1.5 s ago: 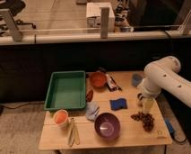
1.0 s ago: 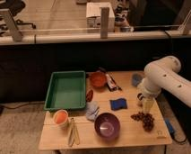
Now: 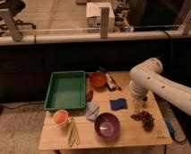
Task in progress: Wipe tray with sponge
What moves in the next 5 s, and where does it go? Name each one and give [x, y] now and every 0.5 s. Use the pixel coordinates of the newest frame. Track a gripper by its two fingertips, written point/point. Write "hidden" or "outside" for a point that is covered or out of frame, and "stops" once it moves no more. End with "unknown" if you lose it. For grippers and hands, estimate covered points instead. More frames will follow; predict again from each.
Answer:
robot's right gripper: [137, 112]/[130, 91] [133, 111]/[125, 91] [131, 111]/[123, 92] [129, 110]/[122, 92] [127, 110]/[120, 92] [125, 111]/[118, 94] [123, 112]/[116, 95] [123, 112]/[116, 96] [122, 112]/[115, 97] [121, 112]/[115, 98] [120, 112]/[115, 99]

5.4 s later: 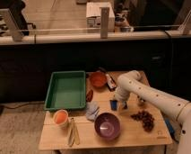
blue sponge: [118, 104] [119, 105] [119, 105] [119, 105] [120, 105] [120, 105] [121, 105] stops
robot's right gripper: [120, 112]/[114, 100] [119, 109]/[115, 101] [120, 109]/[116, 100] [123, 113]/[115, 97] [122, 113]/[116, 101] [120, 107]/[119, 105] [122, 106]/[121, 105] [124, 104]/[123, 103] [124, 107]/[121, 103] [123, 110]/[119, 102] [122, 110]/[118, 103]

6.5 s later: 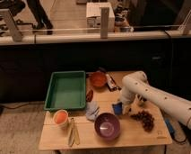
blue sponge: [121, 108] [121, 108] [121, 108] [115, 99] [112, 98] [110, 99] [108, 100] [106, 101] [103, 101] [101, 102] [99, 103]
robot's right gripper: [124, 113]/[119, 105] [124, 114]/[118, 105] [122, 110]/[119, 106] [116, 99]/[115, 99] [108, 94]/[107, 93] [100, 90]/[99, 89] [93, 89]/[92, 89] [89, 91]/[87, 90] [96, 93]/[95, 92] [98, 100]/[96, 98] [98, 103]/[92, 100]

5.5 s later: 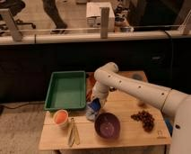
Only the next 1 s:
blue sponge: [97, 104] [93, 101] [85, 96]
robot's right gripper: [101, 107]/[93, 102] [92, 99]/[91, 99] [85, 95]/[84, 94]

